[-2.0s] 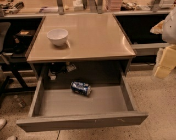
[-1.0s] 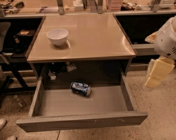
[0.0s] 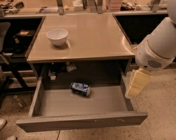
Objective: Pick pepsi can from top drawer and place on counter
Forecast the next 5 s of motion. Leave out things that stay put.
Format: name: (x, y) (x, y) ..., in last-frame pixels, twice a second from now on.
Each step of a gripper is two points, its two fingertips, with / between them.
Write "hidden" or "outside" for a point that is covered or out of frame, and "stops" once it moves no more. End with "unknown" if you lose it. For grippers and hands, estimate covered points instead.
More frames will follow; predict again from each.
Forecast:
robot gripper with yellow fingers: (129, 97)/(133, 50) (115, 105)/(122, 62) (105, 108)/(113, 69) (97, 108)/(106, 72) (91, 107)/(99, 73) (84, 106)/(92, 74) (77, 105)/(85, 75) (74, 102)/(84, 74) (72, 100)/(84, 73) (71, 99)/(83, 73) (69, 97)/(81, 73)

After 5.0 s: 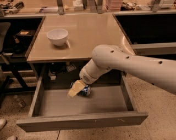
robot gripper with yellow fingers: (69, 97)/(81, 73) (68, 96)/(79, 74) (68, 96)/(79, 75) (70, 95)/(80, 75) (71, 95)/(81, 76) (73, 96)/(82, 77) (74, 98)/(83, 79) (76, 96)/(82, 82) (78, 93)/(82, 84) stops

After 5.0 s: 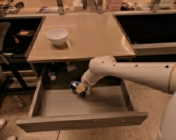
blue pepsi can: (80, 88) (82, 87) (85, 85) (92, 81) (101, 75) (108, 68) (115, 62) (113, 55) (106, 47) (98, 40) (91, 40)
robot gripper with yellow fingers: (78, 93)/(82, 84) (79, 91)/(83, 82) (81, 90)/(86, 81) (88, 86)/(94, 77) (96, 80)/(102, 70) (103, 72)/(109, 63) (109, 66)/(116, 56) (107, 59)/(114, 49) (101, 51)/(107, 41) (94, 44)/(99, 35) (87, 44)/(92, 35)

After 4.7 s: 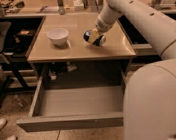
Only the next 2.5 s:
blue pepsi can: (95, 38) (89, 40) stops
robot gripper with yellow fingers: (90, 43)/(96, 34) (85, 44)/(91, 36) (84, 45)/(89, 37) (84, 45)/(89, 37) (82, 46)/(89, 34) (80, 47)/(90, 32)

